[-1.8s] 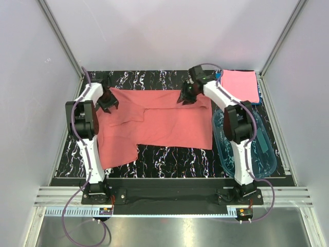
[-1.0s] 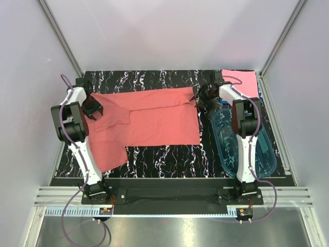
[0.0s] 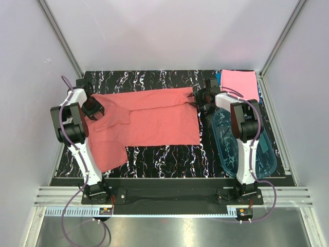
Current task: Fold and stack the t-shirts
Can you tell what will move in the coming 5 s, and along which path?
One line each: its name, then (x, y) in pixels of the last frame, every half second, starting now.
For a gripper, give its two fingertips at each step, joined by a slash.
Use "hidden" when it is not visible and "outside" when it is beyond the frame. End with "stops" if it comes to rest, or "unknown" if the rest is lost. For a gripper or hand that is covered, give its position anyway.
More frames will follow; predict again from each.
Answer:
coral red t-shirt: (138, 122) (138, 122) (138, 122) (138, 123) (138, 123) (138, 123) (138, 123) (140, 114) stops
robot's left gripper: (98, 120)/(103, 115) (98, 120)/(103, 115) (98, 120)/(103, 115) (97, 120)/(103, 115) (97, 120)/(103, 115) (95, 119)/(101, 114) (100, 117)/(105, 112) (104, 105)/(108, 100) (88, 108)/(95, 101) (94, 162)/(99, 155) (96, 160)/(100, 153)
robot's right gripper: (188, 97)/(190, 104) (191, 102)/(191, 102) (191, 101)/(191, 101) (194, 103)/(194, 103) (195, 103)/(196, 105) (191, 88)/(195, 90) (184, 100)/(186, 101) (185, 89)/(188, 91) (190, 89)/(199, 93) (180, 119)/(190, 120) (183, 127)/(193, 128)

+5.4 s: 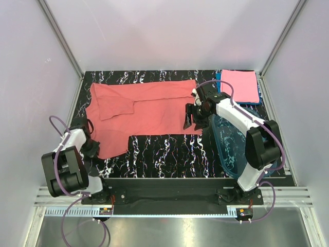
coral red t-shirt: (140, 113) (140, 112) (140, 112) (140, 112) (142, 110) (144, 105) (145, 103) stops
robot's left gripper: (96, 156)/(96, 156) (91, 150)/(91, 150) (91, 148)/(91, 148) (91, 149)/(91, 148) (86, 130)/(86, 130) (94, 102)/(94, 102) (99, 91)/(99, 91) (100, 87)/(100, 87) (101, 88)/(102, 88) (101, 88)/(101, 88) (98, 90)/(101, 87)
robot's right gripper: (184, 128)/(195, 129) (194, 134)/(202, 135) (196, 133)/(205, 134) (199, 133)/(200, 133) (197, 125)/(197, 125) (196, 111)/(196, 111) (197, 107)/(197, 107) (198, 103)/(198, 103) (198, 103)/(198, 103) (197, 102)/(198, 102) (195, 98)/(199, 100)

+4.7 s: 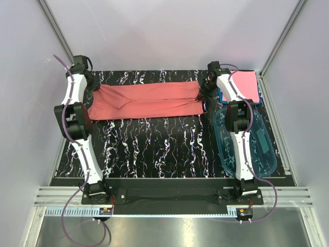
coral red t-shirt: (145, 100) (145, 100) (145, 100) (147, 101) (150, 106) (151, 107) (147, 110) (144, 112) stops
robot's left gripper: (99, 89)/(99, 88) (96, 86)/(100, 82) (101, 108)/(103, 106) (95, 117)/(98, 114) (88, 137)/(91, 134) (92, 115)/(95, 112) (98, 118)/(101, 115) (87, 133)/(90, 130) (100, 117)/(103, 113) (113, 116)/(116, 112) (114, 121)/(117, 117)
robot's right gripper: (196, 101)/(197, 101) (198, 94)/(203, 98) (186, 103)/(192, 105) (186, 109)/(193, 110) (189, 122)/(195, 123) (188, 109)/(196, 110) (191, 111)/(200, 112) (192, 114)/(198, 115) (195, 114)/(197, 114) (196, 108)/(200, 109) (198, 106)/(202, 107)

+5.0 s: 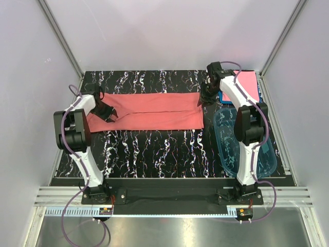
coral red t-shirt: (144, 112) (144, 112) (144, 112) (144, 112) (144, 112) (143, 110) (147, 118) (147, 125) (149, 125) (153, 123) (156, 121)
robot's left gripper: (114, 121)/(117, 117) (118, 105)/(118, 105) (116, 101)/(122, 97) (107, 123)/(119, 114) (112, 122)/(120, 110) (113, 124)/(117, 112) (113, 117)/(121, 106) (108, 106)/(123, 101) (121, 109)/(131, 100) (129, 107)/(138, 100) (137, 101)/(149, 98)
robot's right gripper: (198, 106)/(202, 107) (199, 109)/(202, 110) (197, 112)/(201, 113) (179, 108)/(190, 107) (177, 114)/(187, 106) (176, 116)/(185, 107) (166, 138)/(177, 129) (156, 150)/(168, 141) (173, 131)/(189, 124) (185, 138)/(201, 132) (174, 138)/(189, 132)

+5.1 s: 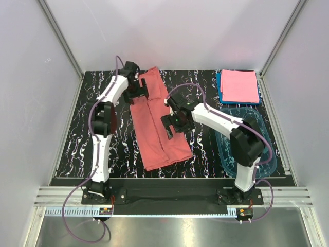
coral red t-shirt: (156, 121) (156, 122) (152, 123) (149, 124) (149, 124) (149, 124) (149, 124) (149, 124) (149, 124) (149, 124) (148, 114)
robot's left gripper: (133, 103)/(147, 98) (113, 110)/(128, 101) (105, 148)/(120, 139) (113, 169)/(126, 160) (120, 175)/(131, 166) (122, 175)/(129, 168) (126, 175)/(130, 170) (128, 173)/(129, 172) (129, 173)/(129, 173) (126, 174)/(126, 174) (129, 134)/(129, 134)
robot's right gripper: (170, 138)/(184, 133) (161, 148)/(174, 142) (151, 157)/(165, 151) (158, 155)/(173, 150) (177, 163)/(186, 164) (175, 162)/(182, 164) (175, 164)/(182, 167) (173, 164)/(180, 168) (175, 165)/(177, 166) (179, 169)/(179, 169) (171, 130)/(171, 130)

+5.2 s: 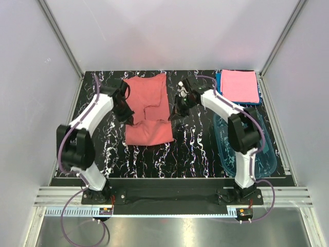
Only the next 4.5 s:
coral red t-shirt: (148, 110) (148, 109) (148, 108) (148, 107) (148, 107) (150, 113) (157, 124) (161, 131) stops
robot's left gripper: (132, 124)/(132, 124) (128, 116)/(128, 116) (129, 116)/(129, 116) (120, 112)/(128, 106) (130, 127)/(134, 124) (128, 140)/(132, 138) (127, 162)/(135, 157) (127, 176)/(136, 168) (133, 172)/(140, 163) (138, 173)/(142, 166)
robot's right gripper: (170, 120)/(170, 120) (171, 116)/(171, 116) (170, 112)/(170, 112) (172, 100)/(177, 103) (162, 121)/(166, 122) (169, 134)/(173, 135) (182, 157)/(188, 158) (181, 160)/(194, 167) (181, 159)/(189, 164) (181, 158)/(187, 163)

